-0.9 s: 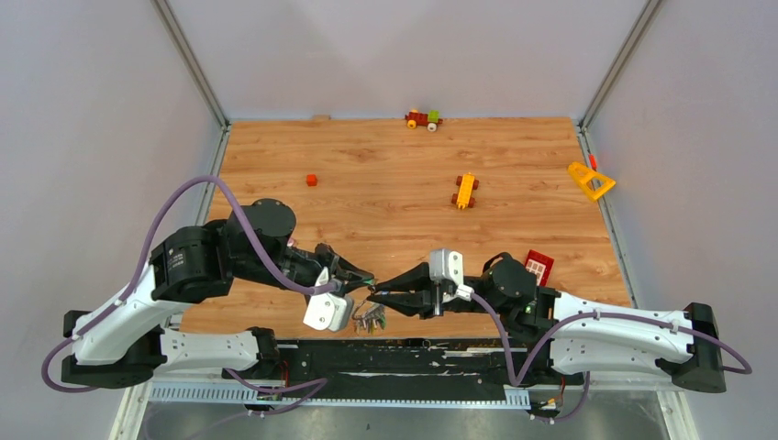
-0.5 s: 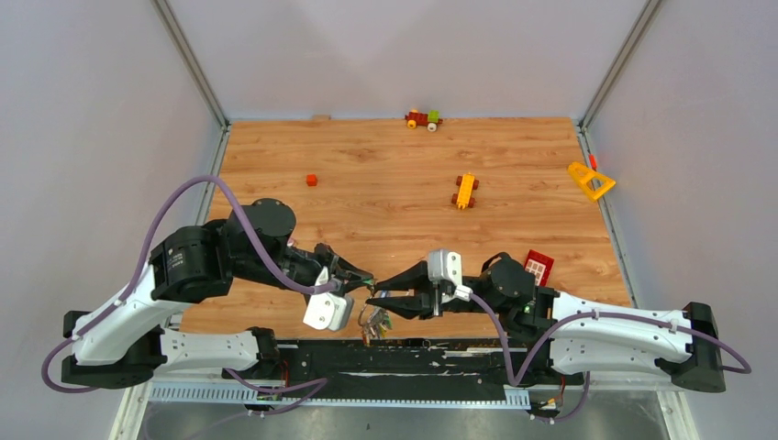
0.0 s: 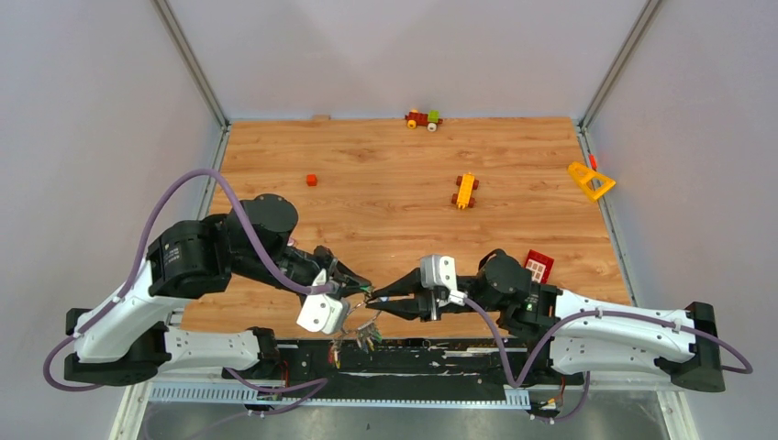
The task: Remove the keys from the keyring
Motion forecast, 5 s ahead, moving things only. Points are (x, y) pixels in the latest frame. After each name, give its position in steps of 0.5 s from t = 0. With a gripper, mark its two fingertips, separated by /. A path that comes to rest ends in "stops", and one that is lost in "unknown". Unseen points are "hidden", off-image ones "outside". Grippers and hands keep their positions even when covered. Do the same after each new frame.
metal keyring with tagged keys: (357, 331) (374, 306) (365, 317) (378, 324) (370, 316) (370, 319) (373, 326) (374, 322) (374, 321) (379, 301) (387, 275)
key with green tag: (366, 290) (366, 290) (367, 290) (368, 289) (368, 289) (369, 289) (370, 289) (370, 289) (370, 287) (369, 265) (369, 236)
robot's left gripper: (368, 289)/(368, 289) (369, 290)/(369, 290) (370, 288)/(370, 288) (371, 288)/(371, 288) (371, 289)/(371, 289) (372, 288)/(372, 288) (372, 288)/(372, 288) (372, 288)/(372, 288) (373, 288)/(373, 288) (370, 260)/(370, 260) (367, 234)/(367, 234)
robot's right gripper: (366, 303)/(366, 296) (364, 313)/(364, 299) (360, 312)/(360, 298) (358, 312)/(357, 300) (357, 312)/(356, 301) (361, 309)/(360, 298) (363, 307)/(362, 297) (365, 306)/(364, 297) (367, 303)/(367, 298) (368, 278)/(369, 274) (374, 240)/(377, 237)

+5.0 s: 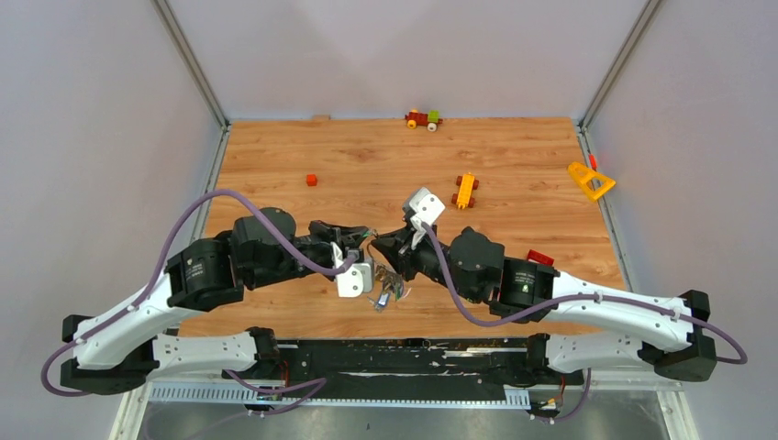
metal keyring with tagged keys: (388, 275) (394, 264) (401, 265) (407, 267) (412, 266) (417, 258) (436, 250) (437, 251) (431, 267) (438, 279) (444, 278)
key with green tag: (370, 235) (376, 231) (383, 235) (392, 237) (400, 243) hidden (401, 300) (397, 300) (392, 301) (399, 300) (399, 300)
robot's left gripper: (367, 233)/(367, 233) (372, 230)/(372, 230) (383, 234)/(383, 234) (392, 239)/(392, 239) (396, 247)/(396, 247) (403, 262)/(403, 262) (402, 306)/(402, 306) (384, 306)/(384, 306) (362, 274)/(381, 286) (335, 260)/(367, 267) (312, 261)/(345, 264)
robot's right gripper: (375, 238)/(378, 235) (384, 230)/(387, 227) (396, 231)/(400, 229) (404, 233)/(408, 231) (411, 238)/(414, 236) (415, 241)/(418, 239) (449, 195)/(452, 194) (432, 223)/(436, 222) (431, 250)/(434, 249) (440, 244)/(455, 242) (458, 232)/(491, 232)

